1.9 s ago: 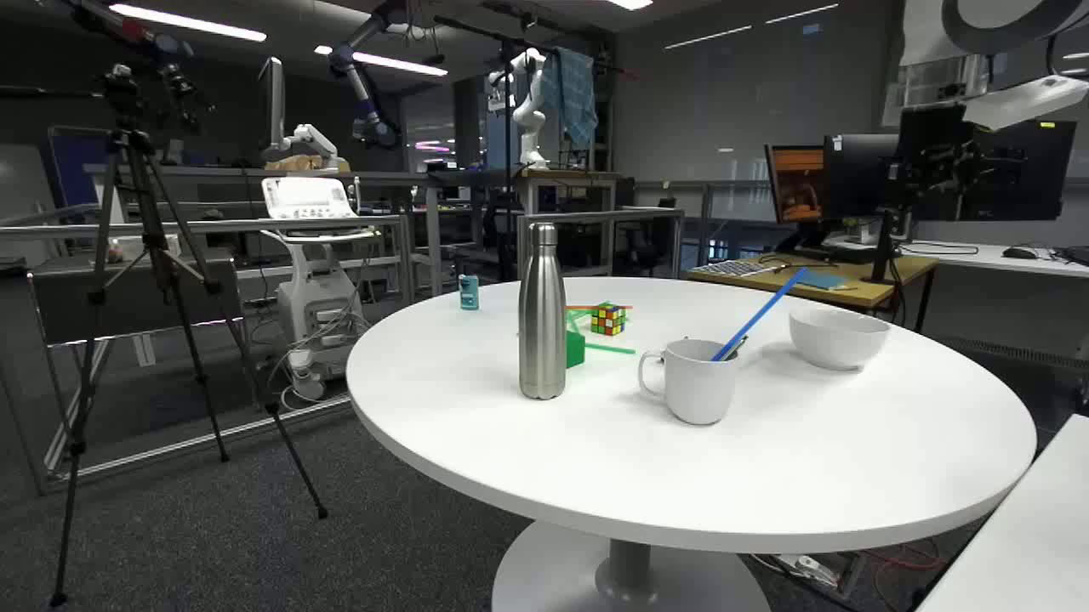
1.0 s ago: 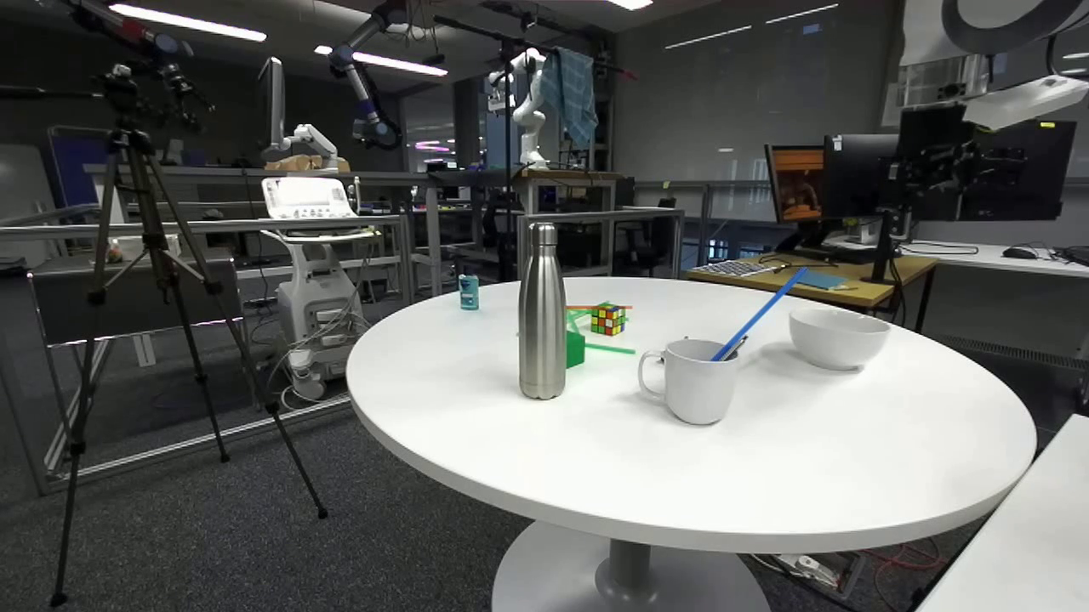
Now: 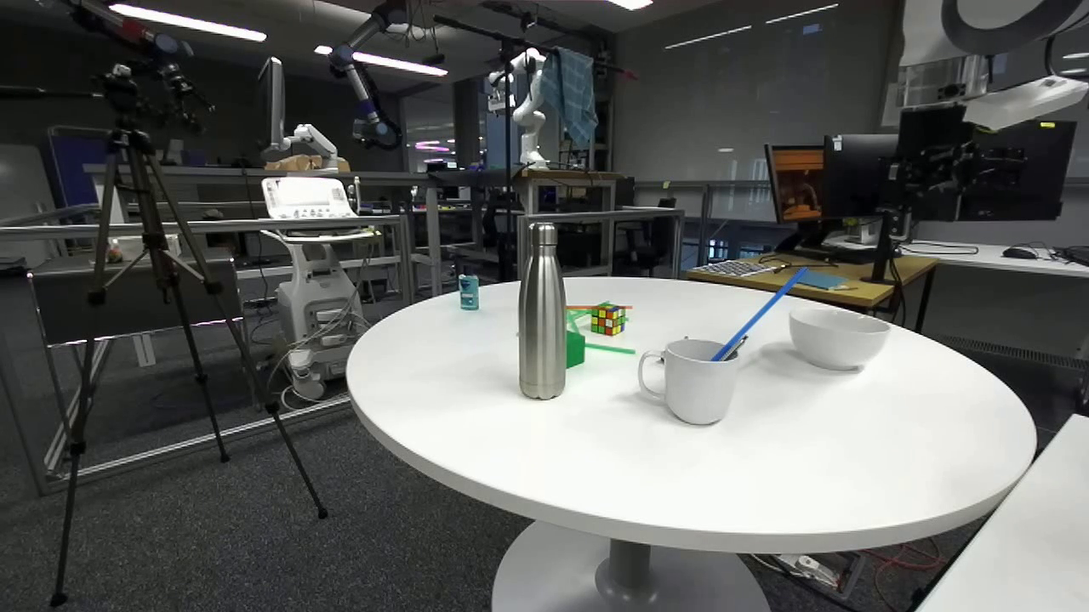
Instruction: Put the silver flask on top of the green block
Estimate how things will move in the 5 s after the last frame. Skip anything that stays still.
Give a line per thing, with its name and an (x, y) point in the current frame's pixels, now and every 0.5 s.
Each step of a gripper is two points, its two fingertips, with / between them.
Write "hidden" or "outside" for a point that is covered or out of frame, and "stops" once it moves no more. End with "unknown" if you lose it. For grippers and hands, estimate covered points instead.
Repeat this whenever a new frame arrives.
gripper: (942, 222)/(899, 239) (886, 239)/(858, 255) (821, 248)/(803, 261) (761, 239)/(752, 248) (723, 228)/(721, 225) (707, 221)/(707, 210) (685, 229)/(679, 225) (684, 235)/(677, 231) (666, 230)/(662, 219) (636, 233)/(633, 219) (596, 259)/(593, 247)

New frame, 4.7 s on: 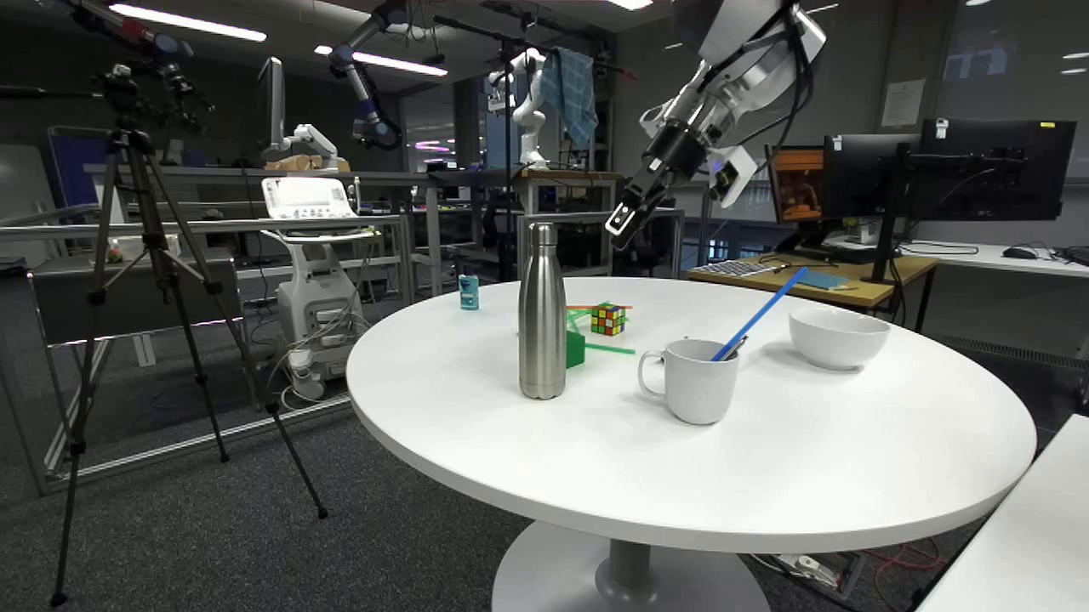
gripper: (616, 248)/(612, 235) (586, 263)/(584, 251) (584, 264)/(582, 252) (582, 265)/(581, 253) (567, 259)/(573, 246) (559, 252)/(582, 239) (560, 258)/(590, 244) (560, 257)/(582, 248) (555, 252)/(572, 243) (543, 243)/(557, 233) (533, 246)/(544, 236)

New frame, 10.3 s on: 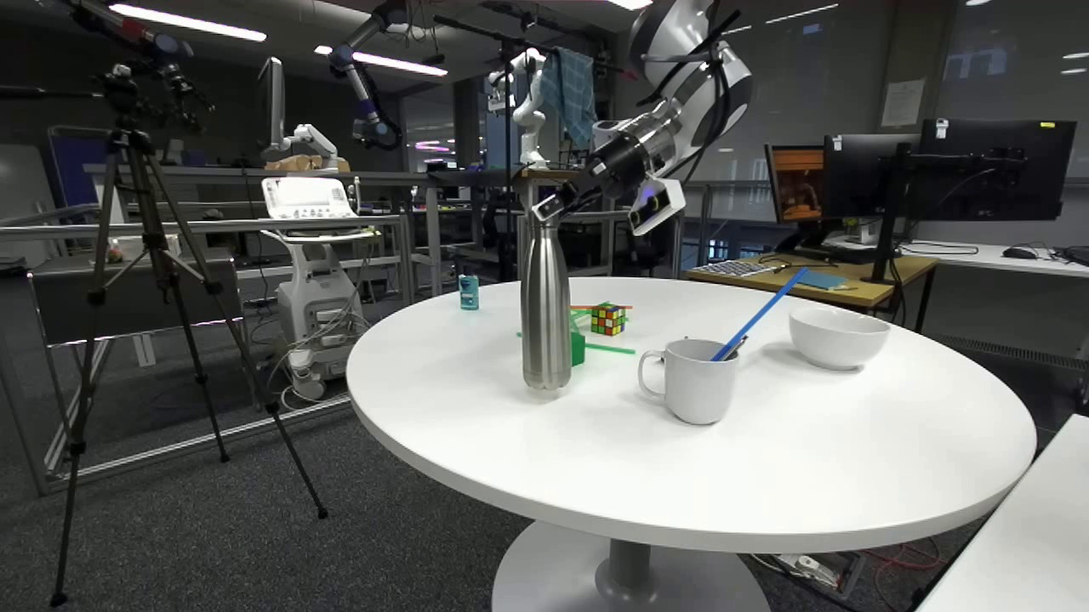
silver flask: (544, 304) (551, 299) (555, 292) (556, 278) (552, 256) (553, 253) (559, 261) (563, 268) (565, 269) (569, 258) (570, 256)
gripper: (531, 231)/(537, 221) (538, 231)/(542, 223) (543, 229)/(547, 223) (543, 215)/(547, 209) (540, 195)/(543, 191) (541, 194)/(544, 190) (548, 201)/(550, 198) (549, 208)/(549, 201) (550, 208)/(549, 201) (556, 197)/(555, 189) (558, 196)/(557, 189)

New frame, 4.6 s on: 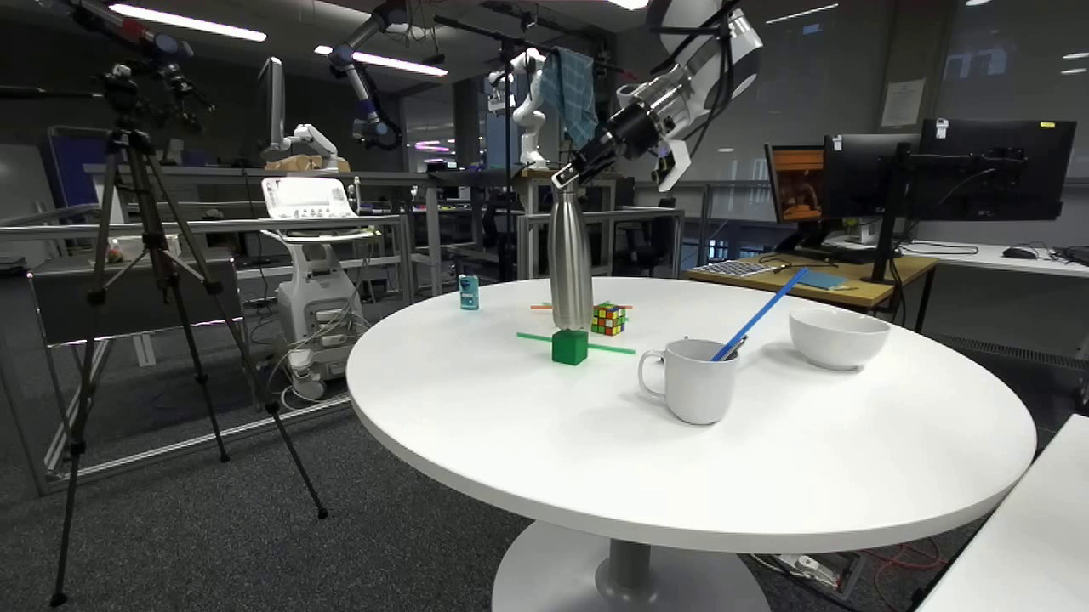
gripper: (557, 195)/(556, 188) (558, 196)/(557, 189) (558, 199)/(557, 191) (558, 198)/(557, 190) (557, 201)/(555, 194) (553, 206)/(552, 199) (552, 206)/(551, 199) (553, 204)/(551, 195) (555, 196)/(552, 183) (554, 192)/(551, 179) (546, 153)/(544, 139)

